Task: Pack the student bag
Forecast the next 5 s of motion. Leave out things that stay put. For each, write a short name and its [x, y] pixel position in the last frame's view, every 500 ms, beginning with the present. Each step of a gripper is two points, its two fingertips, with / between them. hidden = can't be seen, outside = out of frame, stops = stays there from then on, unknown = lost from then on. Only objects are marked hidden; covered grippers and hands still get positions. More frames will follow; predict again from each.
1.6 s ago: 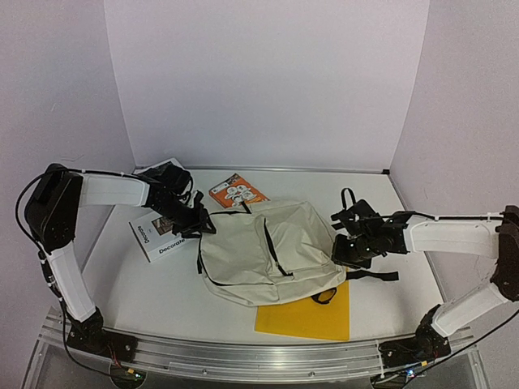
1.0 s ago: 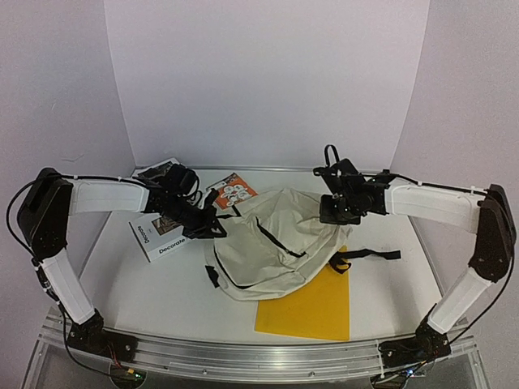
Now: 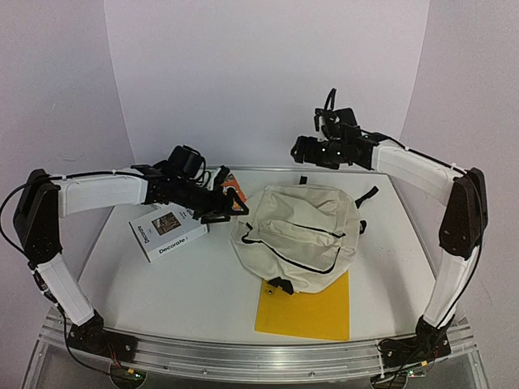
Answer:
robot's left gripper: [230, 219]/[248, 213] [209, 222]/[226, 211] [211, 231]/[228, 220] [211, 232]/[228, 220] [212, 233]/[229, 222] [226, 217]/[240, 205] [239, 221]/[250, 211] [245, 227]/[254, 219] [248, 224]/[253, 221] [253, 221]/[254, 220] [238, 220]/[251, 212]
robot's right gripper: [292, 153]/[316, 158] [249, 208]/[265, 208] [241, 218]/[255, 218] [247, 226]/[253, 226] [252, 223]/[252, 223] [249, 218]/[250, 218] [248, 218]/[249, 218] [249, 225]/[249, 225] [248, 235]/[248, 235] [261, 249]/[262, 249] [270, 253]/[270, 253]

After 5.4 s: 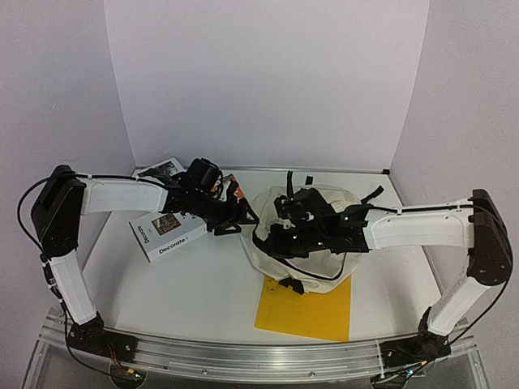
cream backpack: [302, 238] [303, 238] [303, 238] [298, 235] [290, 231] [285, 229] [285, 229] [285, 229] [274, 232] stops
robot's left gripper: [240, 230]/[257, 221] [246, 248]/[259, 241] [253, 243]/[254, 242] [237, 219]/[237, 219] [231, 205]/[232, 205] [215, 218]/[232, 209] [246, 238]/[257, 232] [248, 236]/[248, 236] [215, 230]/[215, 230] [203, 236]/[219, 229] [207, 245]/[229, 239]
robot's right gripper: [264, 247]/[264, 247] [264, 248]/[264, 248] [264, 249]/[264, 249] [265, 250]/[265, 250] [267, 252]/[267, 252] [262, 254]/[262, 254] [262, 256]/[262, 256] [265, 253]/[265, 253] [276, 250]/[276, 250] [271, 261]/[272, 261] [270, 260]/[270, 260]

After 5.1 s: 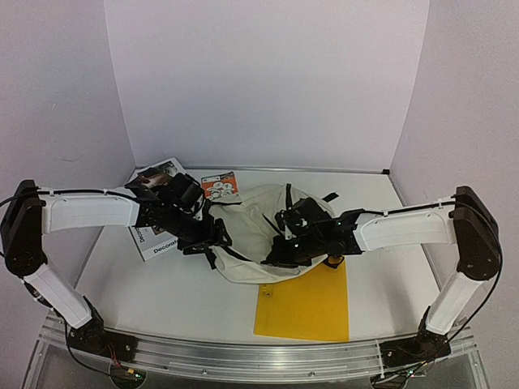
robot's left gripper: [209, 250]/[231, 243] [226, 257]/[235, 254] [230, 257]/[231, 257] [228, 259]/[228, 259] [222, 257]/[223, 257] [208, 255]/[222, 252] [189, 234]/[207, 225] [194, 233]/[207, 226] [193, 233]/[206, 227] [191, 233]/[204, 226] [195, 231]/[208, 223]
robot's right gripper: [269, 260]/[270, 260] [269, 259]/[269, 259] [272, 250]/[272, 250] [273, 252]/[274, 252] [294, 250]/[294, 250] [298, 235]/[307, 236] [257, 215]/[279, 213] [217, 238]/[234, 234] [214, 242]/[224, 239] [218, 241]/[219, 241] [229, 226]/[229, 226]

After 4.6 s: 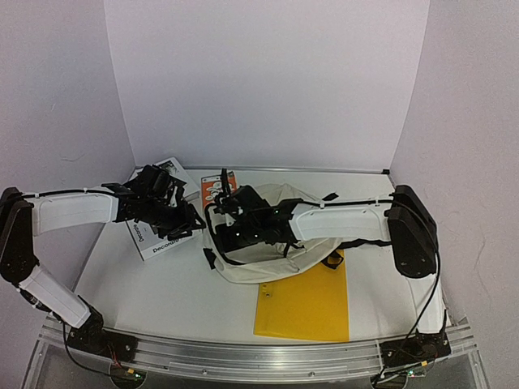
cream backpack: [272, 234] [272, 234] [273, 233] [277, 229] [287, 226] [297, 223] [304, 221] stops
robot's left gripper: [191, 233]/[205, 226] [196, 232]/[210, 224] [211, 236]/[215, 234] [225, 224]/[225, 224] [220, 232]/[220, 232] [240, 220]/[240, 220] [238, 220]/[248, 215] [219, 215]/[237, 205] [231, 251]/[249, 240] [239, 274]/[256, 263] [254, 280]/[268, 270]
robot's right gripper: [219, 240]/[220, 240] [230, 225]/[230, 225] [241, 219]/[242, 219] [301, 196]/[302, 196] [319, 197]/[320, 197] [351, 201]/[351, 202] [342, 208]/[350, 211] [336, 194]/[354, 205] [342, 238]/[356, 250] [339, 269]/[354, 278] [335, 275]/[346, 281]

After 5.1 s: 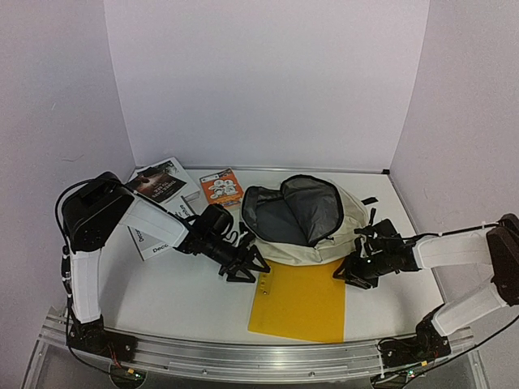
yellow folder: [300, 292] [301, 292] [302, 292] [302, 292] [302, 292] [302, 292] [302, 293] [307, 282] [300, 277] [293, 279] [286, 281]
robot's left gripper: [255, 280]/[269, 271] [258, 283]/[269, 274] [259, 285]/[269, 278] [249, 272]/[262, 264] [219, 251]/[237, 240] [213, 252]/[233, 241] [211, 251]/[231, 240] [212, 251]/[231, 240] [215, 258]/[232, 244] [237, 275]/[253, 260] [254, 276]/[259, 269]
robot's right gripper: [334, 275]/[345, 281] [330, 269]/[340, 275] [315, 273]/[325, 278] [297, 275]/[315, 275] [257, 327]/[280, 302] [261, 340]/[278, 316] [263, 337]/[276, 316] [271, 319]/[275, 314] [265, 300]/[265, 300] [247, 304]/[247, 303] [241, 307]/[241, 307]

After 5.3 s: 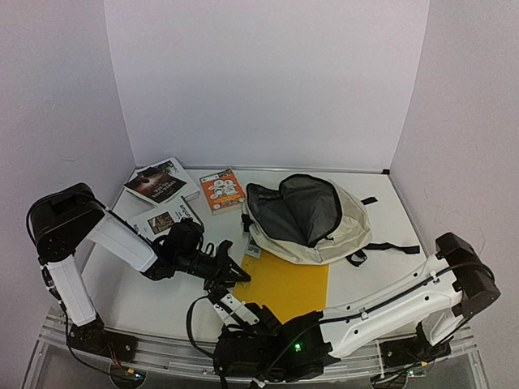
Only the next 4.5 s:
yellow folder: [281, 283] [256, 280] [224, 266] [220, 229] [236, 218] [254, 227] [258, 229] [273, 207] [273, 139] [270, 140]
robot's left gripper: [248, 280]/[250, 277] [222, 273]/[224, 270] [190, 260]/[193, 257] [191, 215]/[194, 213] [207, 205]/[209, 204] [220, 210]/[221, 209] [220, 214]/[222, 213] [184, 185]/[199, 176] [193, 172]/[197, 161] [208, 169]/[204, 162]
robot's right gripper: [229, 316]/[242, 305] [228, 285]/[259, 267] [267, 232]/[304, 221] [315, 178]/[350, 179] [308, 162]/[334, 160] [284, 170]/[301, 163] [285, 191]/[285, 191] [302, 170]/[302, 170] [327, 114]/[327, 114] [322, 116]/[321, 116]

